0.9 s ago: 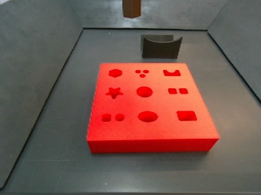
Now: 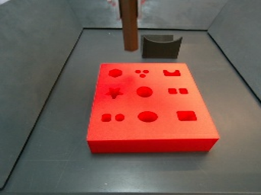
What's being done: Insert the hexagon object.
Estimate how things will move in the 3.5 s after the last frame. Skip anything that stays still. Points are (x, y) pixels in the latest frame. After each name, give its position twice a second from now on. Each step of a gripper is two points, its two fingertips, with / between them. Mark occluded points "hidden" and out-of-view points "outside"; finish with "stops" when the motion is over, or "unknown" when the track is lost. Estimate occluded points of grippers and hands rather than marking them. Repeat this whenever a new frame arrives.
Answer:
brown hexagonal peg: (130, 25) (123, 44) (115, 49) (115, 52) (115, 56) (114, 61) (111, 66) (109, 71)
robot gripper: (120, 19)/(139, 19) (115, 42)/(132, 41) (106, 46)/(124, 46) (107, 50)/(124, 50) (107, 53)/(124, 53) (105, 58)/(122, 58) (103, 64)/(120, 64) (100, 69)/(117, 69)

